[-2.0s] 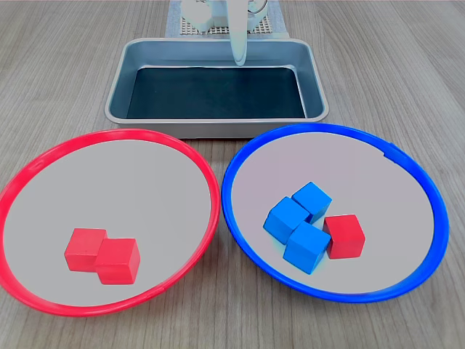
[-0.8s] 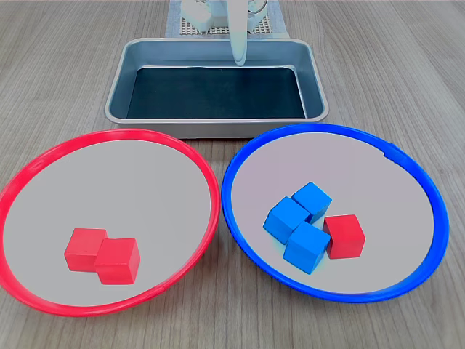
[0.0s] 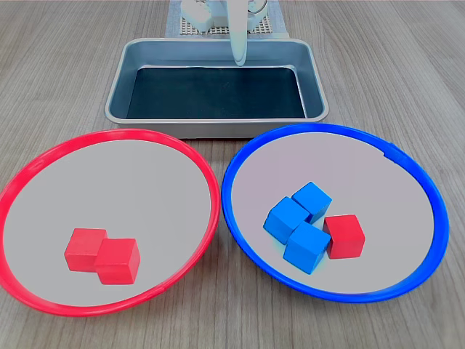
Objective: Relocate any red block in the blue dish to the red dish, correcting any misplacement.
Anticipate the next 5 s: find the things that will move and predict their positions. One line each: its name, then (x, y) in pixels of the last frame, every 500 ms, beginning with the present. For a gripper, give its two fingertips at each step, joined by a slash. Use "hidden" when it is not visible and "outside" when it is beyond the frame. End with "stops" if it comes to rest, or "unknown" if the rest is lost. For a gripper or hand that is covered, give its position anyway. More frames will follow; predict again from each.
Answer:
white robot gripper: (240, 61)/(240, 65) (240, 61)/(240, 65) (236, 60)/(237, 65) (230, 29)/(230, 34) (253, 77)/(248, 80) (325, 141)/(303, 134) (363, 197)/(337, 185) (346, 233)/(328, 205) (355, 238)/(339, 208) (351, 253)/(338, 216) (344, 254)/(340, 222)

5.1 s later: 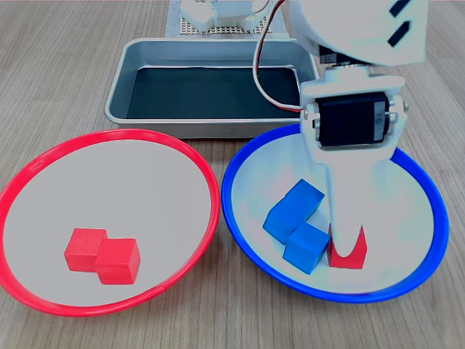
red cube: (347, 246) (332, 246) (331, 244) (331, 244) (331, 244) (331, 243) (331, 243) (330, 249) (329, 254) (328, 259) (332, 255)
blue cube: (304, 199) (304, 197) (303, 196) (303, 196) (303, 196) (302, 195) (300, 194) stops
blue cube: (286, 220) (277, 212) stops
blue cube: (307, 247) (291, 241) (291, 237) stops
white robot gripper: (343, 254)/(340, 223) (325, 244)/(329, 220) (340, 214)/(335, 204) (338, 214)/(333, 205) (324, 239)/(324, 208) (318, 252)/(322, 212) (317, 253)/(322, 219) (321, 259)/(325, 226) (309, 268)/(319, 228) (306, 272)/(317, 232) (322, 264)/(331, 232)

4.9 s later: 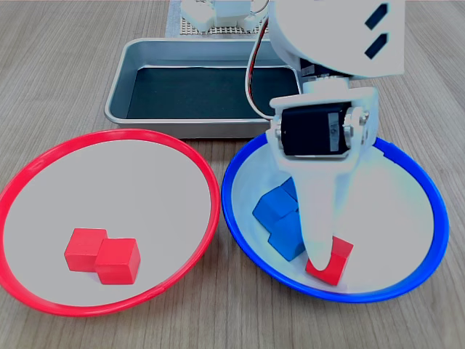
red cube: (330, 259) (340, 240) (283, 221) (209, 201) (134, 181) (128, 197) (122, 213) (120, 219) stops
white robot gripper: (320, 268)/(328, 236) (332, 248)/(341, 218) (274, 228)/(286, 200) (200, 208)/(214, 182) (125, 188)/(142, 164) (121, 202)/(142, 175) (118, 216)/(141, 186) (157, 137)/(169, 127) (215, 31)/(219, 42) (227, 28)/(230, 38) (236, 47)/(239, 54)

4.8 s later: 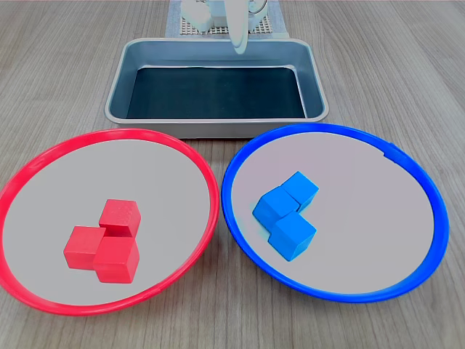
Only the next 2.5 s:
white robot gripper: (238, 45)/(240, 52) (234, 51)/(237, 57) (231, 57)/(233, 62) (229, 62)/(230, 65) stops

